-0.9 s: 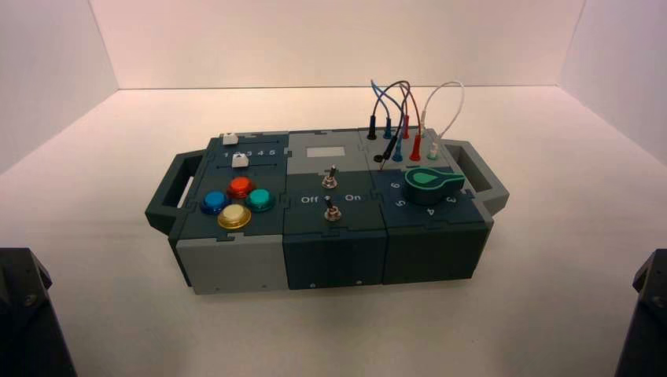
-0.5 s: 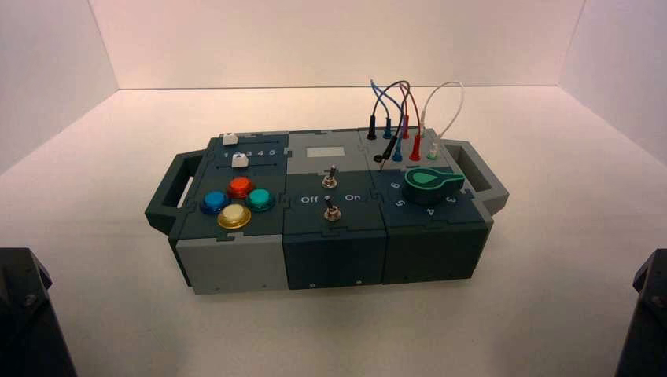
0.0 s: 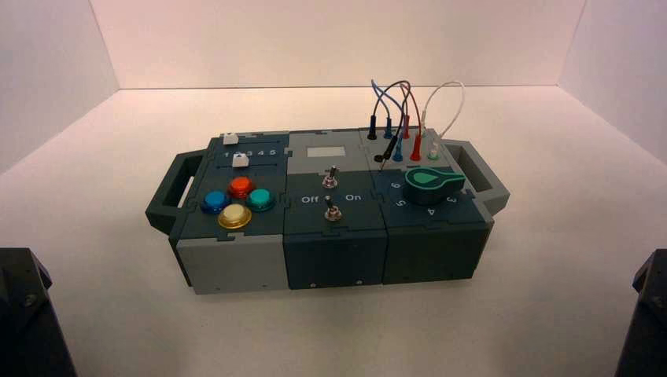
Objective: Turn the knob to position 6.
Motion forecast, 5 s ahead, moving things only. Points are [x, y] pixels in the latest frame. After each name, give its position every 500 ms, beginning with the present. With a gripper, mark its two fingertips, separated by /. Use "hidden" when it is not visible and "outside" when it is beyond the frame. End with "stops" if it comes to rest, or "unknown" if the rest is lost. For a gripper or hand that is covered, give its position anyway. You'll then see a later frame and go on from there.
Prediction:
robot's left gripper: outside [236, 37]/[236, 37] [280, 80]/[280, 80] [280, 76]/[280, 76] [279, 80]/[279, 81] [279, 82]/[280, 82] stops
robot's right gripper: outside outside [497, 103]/[497, 103] [499, 148]/[499, 148] [483, 183]/[484, 183] [475, 189]/[476, 189] [464, 187]/[464, 187] [455, 184]/[456, 184] [440, 173]/[441, 173] [428, 167]/[428, 167] [405, 165]/[405, 165]

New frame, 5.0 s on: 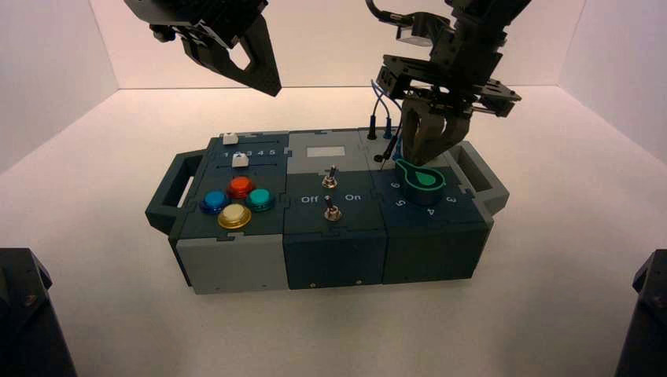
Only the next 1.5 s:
robot's right gripper: [405, 165]/[405, 165] [399, 171]/[400, 171] [392, 171]/[393, 171] [404, 131]/[405, 131]

